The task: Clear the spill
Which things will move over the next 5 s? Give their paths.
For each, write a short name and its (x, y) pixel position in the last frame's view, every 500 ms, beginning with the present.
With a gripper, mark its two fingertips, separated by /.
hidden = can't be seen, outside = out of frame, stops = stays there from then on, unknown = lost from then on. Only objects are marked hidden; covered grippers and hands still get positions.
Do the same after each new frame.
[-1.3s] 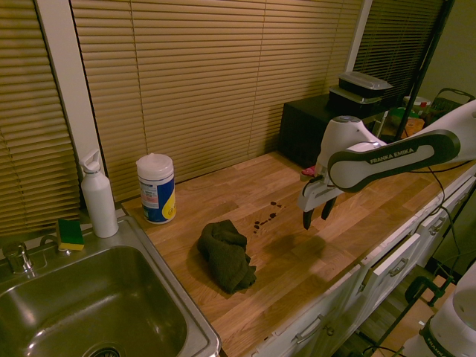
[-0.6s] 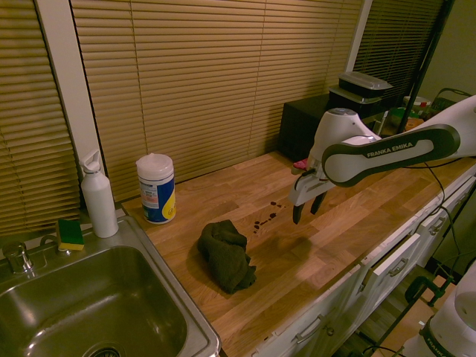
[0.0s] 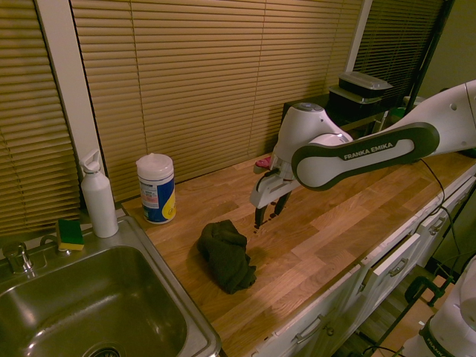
dark green cloth: (226, 256) (226, 256) (226, 256) (225, 258) (225, 259) (225, 259) (231, 256) (245, 247) (260, 234) (275, 220) (283, 213)
gripper: (280, 211)/(263, 222) (255, 220)/(236, 231) (234, 229)/(214, 242) (229, 238)/(208, 251) (227, 243)/(206, 256) (226, 245)/(208, 256) (227, 244)/(219, 249) (245, 233)/(238, 238) (260, 221)/(254, 226) (276, 207)/(270, 211) (290, 199)/(284, 202)

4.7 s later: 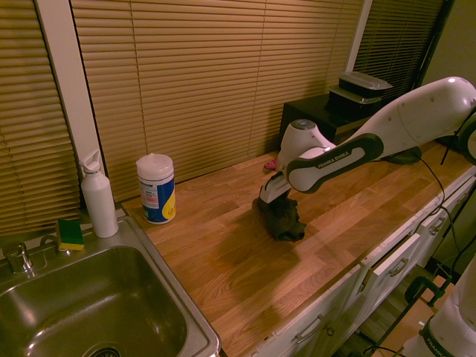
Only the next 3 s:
dark green cloth: (280, 215) (284, 212) (287, 210) (272, 224) (254, 243) (243, 249) (237, 253)
gripper: (281, 204)/(276, 207) (290, 198)/(285, 201) (287, 200)/(281, 203) (270, 213)/(264, 217) (249, 232)/(242, 237) (232, 240)/(225, 245) (231, 241)/(224, 245)

